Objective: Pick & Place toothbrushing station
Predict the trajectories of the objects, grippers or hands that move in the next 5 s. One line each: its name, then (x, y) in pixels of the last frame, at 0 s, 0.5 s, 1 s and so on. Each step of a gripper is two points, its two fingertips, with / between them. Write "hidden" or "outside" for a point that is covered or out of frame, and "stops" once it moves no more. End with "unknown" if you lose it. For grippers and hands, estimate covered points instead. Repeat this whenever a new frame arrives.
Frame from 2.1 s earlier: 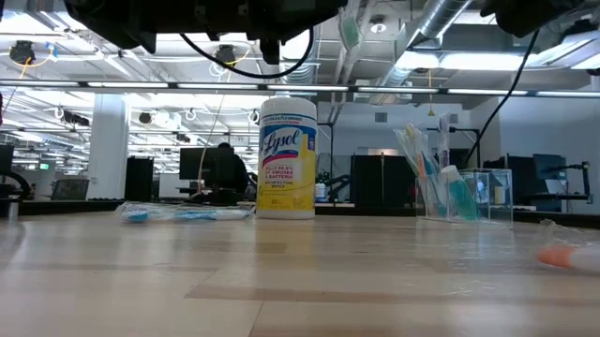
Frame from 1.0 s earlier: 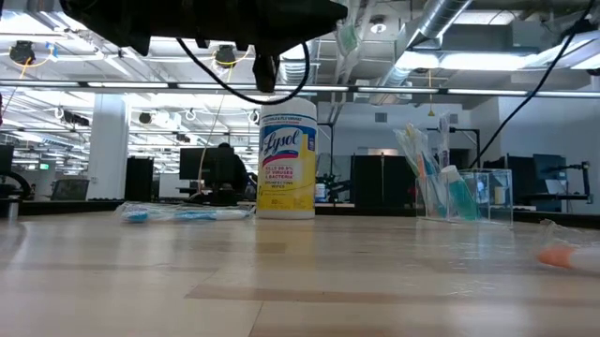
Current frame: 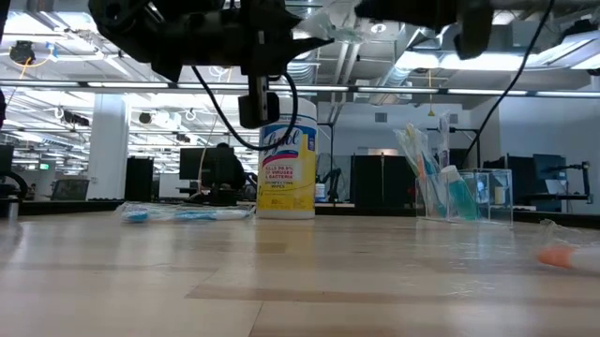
green toothbrush in clear wrapper: (333, 22) (322, 18) (312, 15) (318, 21) (338, 33) (362, 39) (401, 55) (440, 68) (458, 98) (467, 124) (473, 144)
robot's left gripper: (333, 36)/(333, 35) (327, 30)/(327, 29) (327, 32)/(327, 31) (324, 31)/(325, 28) (324, 27)/(324, 8) outside outside outside outside outside outside
robot's right gripper: (356, 13)/outside (350, 55)/(345, 28) (335, 52)/(332, 34) (337, 49)/(336, 41) (341, 51)/(341, 51) (352, 61)/(351, 60) (395, 65)/(395, 65) (438, 79)/(438, 79) (457, 109)/(457, 109) (463, 132)/(463, 132) (470, 145)/(470, 146)

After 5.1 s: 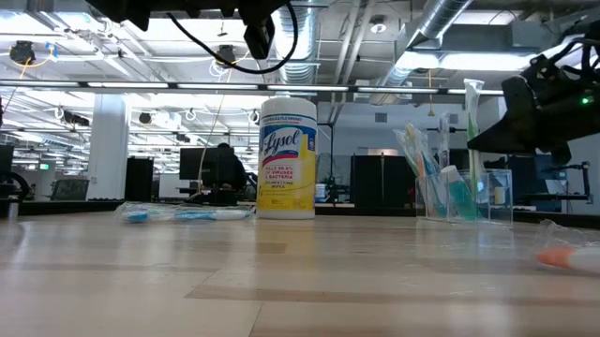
green toothbrush in clear wrapper: (474, 147) (475, 149) (469, 164) (463, 175) stops
robot's left gripper: outside outside outside outside (294, 52)/(294, 45) (218, 139)/(220, 138) (187, 163)/(192, 162) (154, 196)/(159, 197) (161, 196)/(167, 197) (157, 205)/(163, 207) (157, 205)/(163, 207)
robot's right gripper: (470, 145)/(470, 146) (468, 146)/(471, 148) (468, 153)/(471, 156) (466, 147)/(469, 149) (454, 110)/(455, 113) (439, 75)/(439, 79) (422, 75)/(422, 78) stops

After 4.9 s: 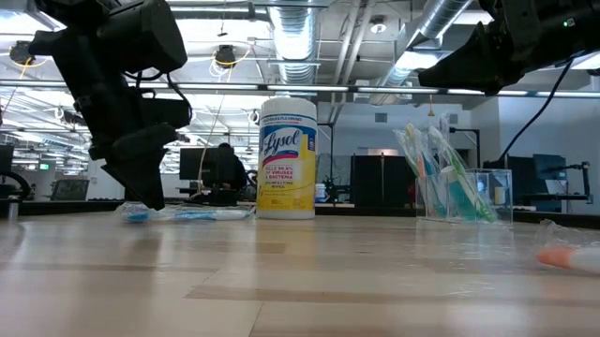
blue toothbrush in clear wrapper: (186, 213) (185, 213) (184, 213) (196, 199) (228, 162) (240, 143) (246, 130) (253, 116) (256, 112) (257, 108) (257, 104)
robot's left gripper: (157, 205)/(163, 207) (154, 207)/(160, 208) (153, 214)/(159, 217) (156, 210)/(157, 211) (199, 164)/(199, 163) (213, 129)/(213, 129) (216, 118)/(216, 118) (218, 110)/(218, 110) (219, 104)/(219, 104) (220, 100)/(220, 100) (223, 95)/(223, 95)
robot's right gripper: (419, 79)/(420, 81) (420, 79)/(420, 82) (420, 80)/(420, 82) (420, 80)/(420, 82) (417, 78)/(416, 79) (385, 79)/(384, 78) (335, 93)/(334, 91) (293, 99)/(290, 90) (263, 110)/(260, 99) stops

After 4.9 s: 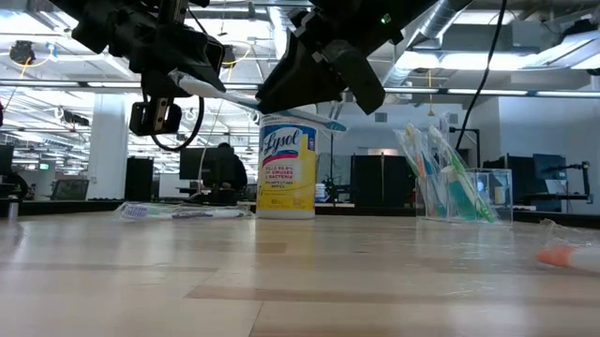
blue toothbrush in clear wrapper: (257, 105) (257, 102) (260, 106) (286, 126) (375, 81) (441, 77) (457, 89) (460, 98) (460, 106) (474, 133) (482, 146)
robot's left gripper: (222, 96)/(222, 96) (225, 92)/(225, 92) (225, 84)/(226, 77) (232, 39)/(232, 30) (237, 45)/(238, 38) (241, 52)/(242, 45) (242, 52)/(243, 46) (241, 52)/(242, 46) stops
robot's right gripper: (263, 108)/(261, 100) (262, 108)/(261, 104) (263, 110)/(263, 109) (283, 123)/(283, 123) (368, 67)/(368, 67) (432, 61)/(432, 61) (448, 79)/(448, 79) (450, 87)/(450, 87) (447, 96)/(447, 96) (467, 118)/(467, 118) (478, 134)/(478, 134)

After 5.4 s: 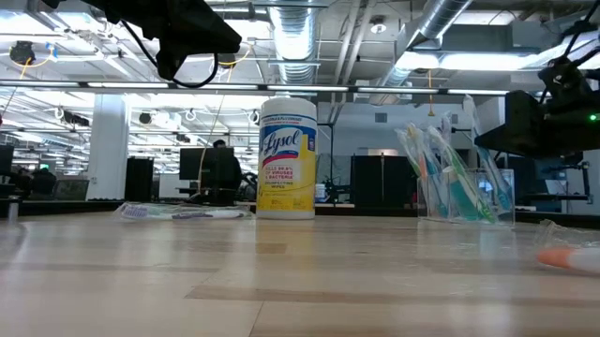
blue toothbrush in clear wrapper: (488, 156) (485, 162) (484, 166) (477, 171) stops
robot's left gripper: (239, 48)/(241, 42) (240, 48)/(241, 42) (240, 48)/(241, 42) (240, 48)/(241, 43) (226, 76)/(227, 72) (182, 136)/(184, 134) (164, 184)/(168, 187) (148, 194)/(151, 199) (137, 196)/(140, 202) (130, 200)/(132, 205) (117, 212)/(119, 218)
robot's right gripper: (476, 142)/(478, 143) (474, 150)/(477, 151) (474, 154)/(477, 155) (468, 146)/(480, 150) (462, 89)/(476, 92) (450, 54)/(464, 54) (445, 54)/(459, 54) stops

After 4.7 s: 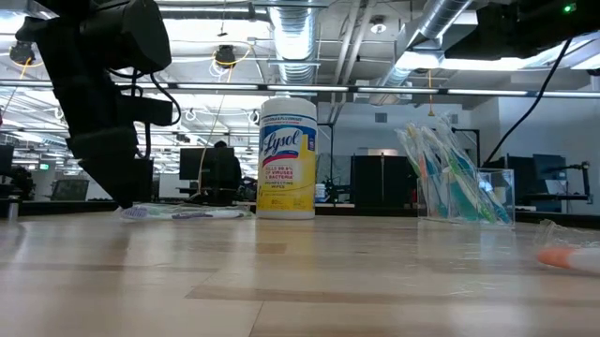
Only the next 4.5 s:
purple toothbrush in clear wrapper: (182, 212) (179, 210) (177, 208) (203, 175) (236, 135) (267, 101) (294, 79) (312, 64) stops
robot's left gripper: (129, 200)/(131, 205) (117, 214)/(119, 219) (118, 217)/(118, 217) (145, 186)/(145, 186) (205, 106)/(205, 106) (263, 12)/(263, 12) outside outside outside outside
robot's right gripper: (445, 55)/(459, 54) (445, 55)/(459, 53) (445, 55)/(459, 53) (440, 49)/(454, 47) (423, 42)/(434, 37) (400, 23)/(402, 22) (356, 18)/(356, 17) (317, 34)/(321, 31) (309, 43)/(313, 40) (305, 32)/(308, 31)

